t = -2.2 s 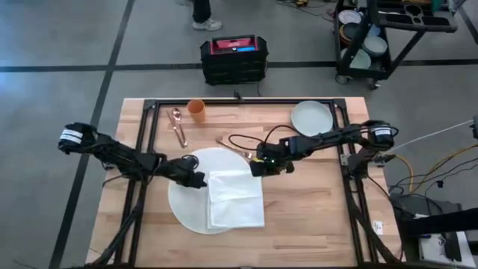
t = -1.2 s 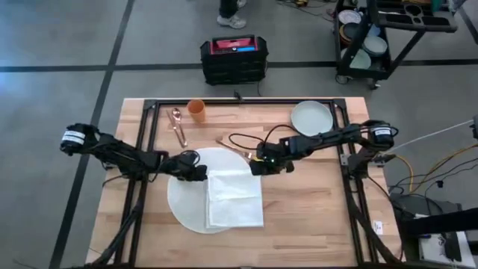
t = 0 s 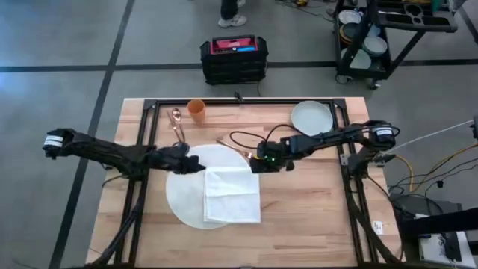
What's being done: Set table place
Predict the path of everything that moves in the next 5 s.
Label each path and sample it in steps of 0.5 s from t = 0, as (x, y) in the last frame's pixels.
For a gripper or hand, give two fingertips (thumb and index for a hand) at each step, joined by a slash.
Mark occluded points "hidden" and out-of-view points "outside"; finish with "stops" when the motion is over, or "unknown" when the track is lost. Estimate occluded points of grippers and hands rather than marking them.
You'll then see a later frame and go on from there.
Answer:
left gripper: (205, 169)/(206, 167) (210, 174)/(212, 171) (208, 176)/(210, 172) (206, 177)/(208, 173) (202, 179)/(205, 174) (197, 179)/(201, 174) (190, 179)/(195, 173) stops
right gripper: (253, 171)/(252, 168) (253, 171)/(252, 168) (253, 171)/(252, 168) (254, 170)/(253, 166) (256, 170)/(254, 164) (255, 170)/(253, 161) (253, 168)/(251, 158) stops

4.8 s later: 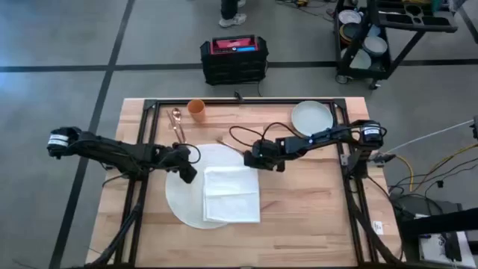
left gripper: (190, 180)/(196, 174) (191, 178)/(197, 172) (198, 178)/(204, 171) (200, 176)/(210, 168) (199, 175)/(210, 169) (198, 173)/(210, 171) (198, 172)/(210, 173) (200, 173)/(208, 174) (203, 170)/(211, 172) stops

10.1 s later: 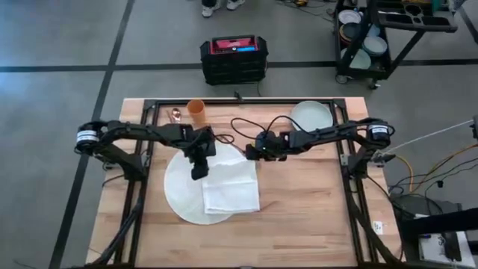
hand on the left: outside outside outside outside outside outside outside outside outside (364, 65)/(362, 70) (288, 46)/(285, 50)
hand on the right: outside outside outside outside outside outside outside outside outside (385, 26)/(380, 24) (330, 21)/(324, 19)

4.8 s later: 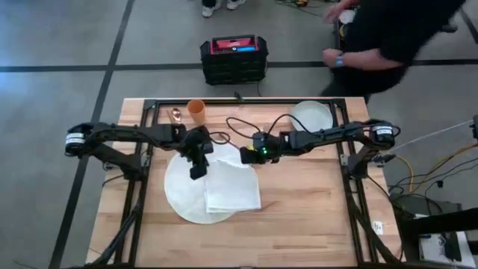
white cloth napkin: (232, 186) (232, 189) (233, 193) (233, 197) (233, 199) (232, 202) (231, 204) (230, 205) (227, 206) (225, 208) (223, 209)
left gripper: (205, 167)/(209, 164) (204, 176)/(208, 174) (203, 183)/(208, 181) (203, 185)/(208, 183) (203, 192)/(208, 190) (201, 197)/(205, 195) (201, 198)/(205, 197) (199, 201)/(204, 200) (197, 207)/(202, 206) (195, 210)/(200, 209) (193, 212)/(199, 211)
right gripper: (243, 161)/(243, 159) (245, 166)/(244, 164) (250, 176)/(249, 173) (253, 186)/(252, 184) (256, 192)/(254, 190) (258, 201)/(256, 199) (259, 206)/(258, 203) (259, 207)/(257, 205) (259, 208)/(256, 204) (260, 208)/(256, 200) (261, 207)/(256, 197)
hand on the left: (326, 51)/(323, 56) (232, 38)/(228, 41) (176, 81)/(172, 84) (108, 75)/(105, 83) (35, 49)/(37, 59) outside outside outside outside outside outside

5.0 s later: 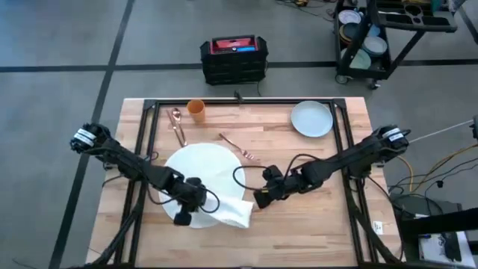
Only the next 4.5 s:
left gripper: (193, 212)/(199, 211) (192, 211)/(199, 208) (175, 205)/(187, 202) (176, 195)/(189, 191) (178, 197)/(190, 193) stops
right gripper: (261, 207)/(256, 197) (261, 208)/(256, 197) (264, 211)/(258, 200) (250, 208)/(247, 199) (250, 208)/(247, 200) (249, 208)/(246, 200) (249, 207)/(246, 200) (248, 206)/(246, 200) (246, 209)/(245, 203) (247, 211)/(245, 205)

